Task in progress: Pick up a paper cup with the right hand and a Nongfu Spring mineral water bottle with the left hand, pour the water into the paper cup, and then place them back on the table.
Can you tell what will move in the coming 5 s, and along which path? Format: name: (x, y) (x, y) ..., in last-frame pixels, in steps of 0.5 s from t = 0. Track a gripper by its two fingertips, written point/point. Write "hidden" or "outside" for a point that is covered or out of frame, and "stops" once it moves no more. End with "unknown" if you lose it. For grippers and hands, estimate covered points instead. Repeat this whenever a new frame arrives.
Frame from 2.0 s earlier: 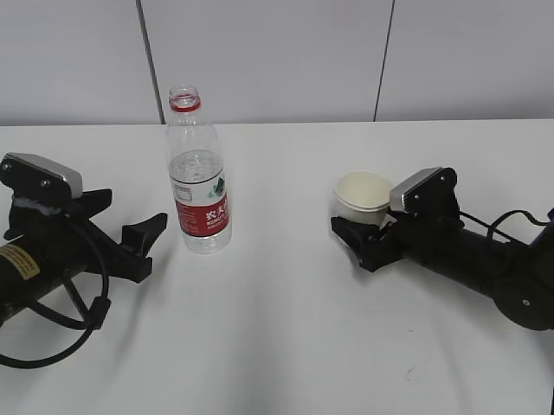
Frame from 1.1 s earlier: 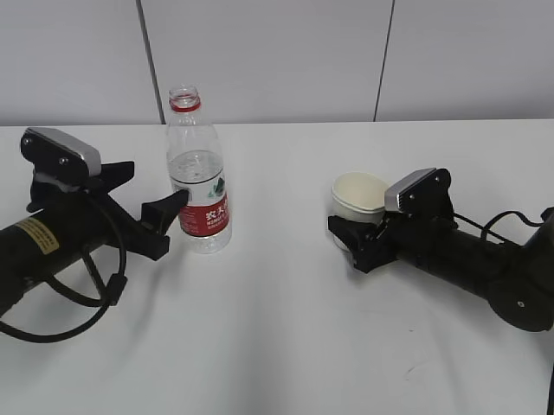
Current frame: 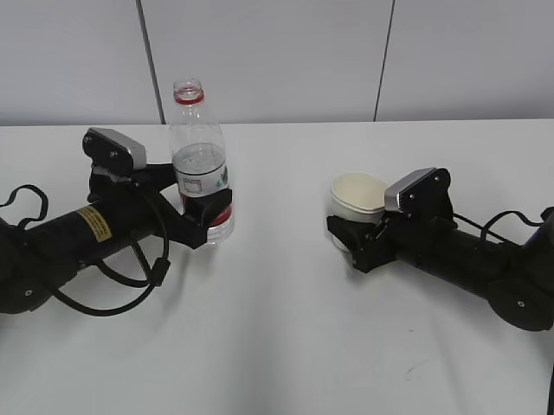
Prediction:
clear water bottle with red label: (201, 167) (201, 167) (203, 168) (205, 162) (206, 159) (203, 156) (204, 158) (206, 161) (205, 144) (206, 138) (209, 143)
white paper cup: (357, 210) (344, 211) (338, 191) (320, 190) (291, 209) (286, 211) (286, 213) (287, 216) stops
robot's left gripper: (191, 177)/(222, 194) (196, 195)/(222, 210) (199, 197)/(218, 208) (195, 183)/(214, 197) (190, 167)/(207, 187) (181, 154)/(196, 177) (175, 144)/(188, 169) (176, 144)/(187, 169) (173, 126)/(183, 152) (175, 113)/(183, 139) (179, 114)/(185, 140)
robot's right gripper: (335, 218)/(361, 201) (323, 220)/(348, 201) (314, 202)/(338, 179) (298, 203)/(317, 178) (270, 224)/(286, 194) (264, 225)/(279, 194) (264, 227)/(280, 196) (266, 231)/(282, 200) (267, 234)/(282, 203) stops

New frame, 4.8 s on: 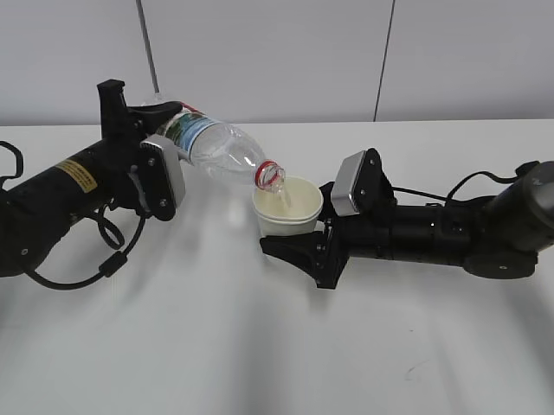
clear water bottle with red label: (209, 143) (209, 144) (209, 144) (209, 144) (209, 144) (209, 144) (210, 138) (204, 132) (192, 126) (181, 121) (197, 134)
white paper cup: (287, 219) (286, 222) (285, 228) (284, 230) (284, 232) (284, 233) (284, 233) (286, 228) (289, 219) (292, 211) (314, 186)
robot's left gripper: (178, 114)/(184, 140) (179, 114)/(185, 140) (179, 114)/(185, 140) (180, 114)/(184, 140) (180, 114)/(184, 139) (180, 113)/(184, 138) (181, 104)/(185, 129) (179, 103)/(184, 128) (162, 116)/(177, 141) (159, 143)/(181, 156) (191, 162)/(211, 173)
robot's right gripper: (267, 234)/(282, 203) (267, 237)/(281, 205) (266, 245)/(279, 211) (266, 249)/(278, 215) (266, 250)/(278, 216) (266, 251)/(278, 216) (266, 251)/(278, 217) (266, 251)/(279, 217) (268, 240)/(283, 208) (270, 230)/(287, 200) (292, 187)/(317, 167)

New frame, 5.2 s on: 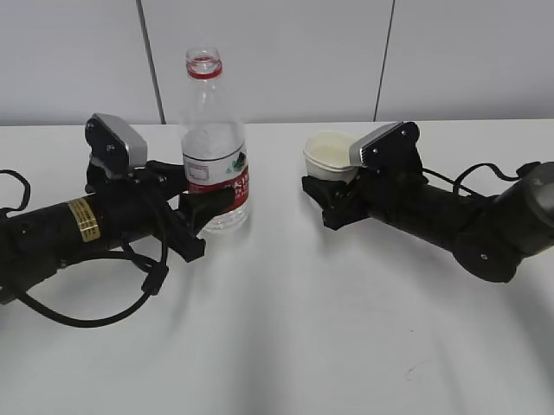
clear water bottle with red label: (215, 148) (222, 177) (218, 193) stops
white paper cup: (332, 169) (342, 182) (341, 190) stops
robot's left gripper: (210, 176)/(227, 191) (218, 202)/(233, 218) (213, 210)/(236, 234) (197, 225)/(222, 249) (144, 209)/(177, 225) (81, 194)/(122, 203) (71, 168)/(113, 176) (77, 142)/(116, 149) (68, 145)/(106, 152) (41, 164)/(81, 170) (7, 174)/(50, 178)
robot's right gripper: (309, 178)/(337, 161) (321, 187)/(350, 174) (320, 193)/(351, 178) (326, 213)/(362, 197) (353, 229)/(391, 218) (402, 210)/(441, 207) (426, 202)/(465, 201) (429, 206)/(469, 207) (442, 198)/(486, 196) (458, 166)/(503, 162) (461, 122)/(507, 118)

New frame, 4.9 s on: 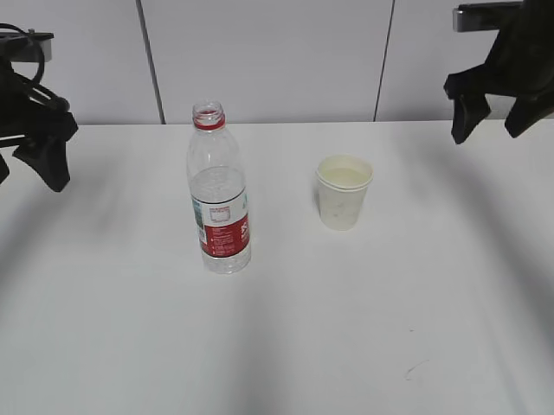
robot's left gripper: (16, 174)/(58, 179) outside/(38, 165) outside/(8, 140) outside outside outside outside outside outside stops
robot's right gripper: (461, 138)/(507, 134) (463, 109)/(510, 105) (493, 73)/(544, 69) (533, 128)/outside outside outside outside outside outside stops

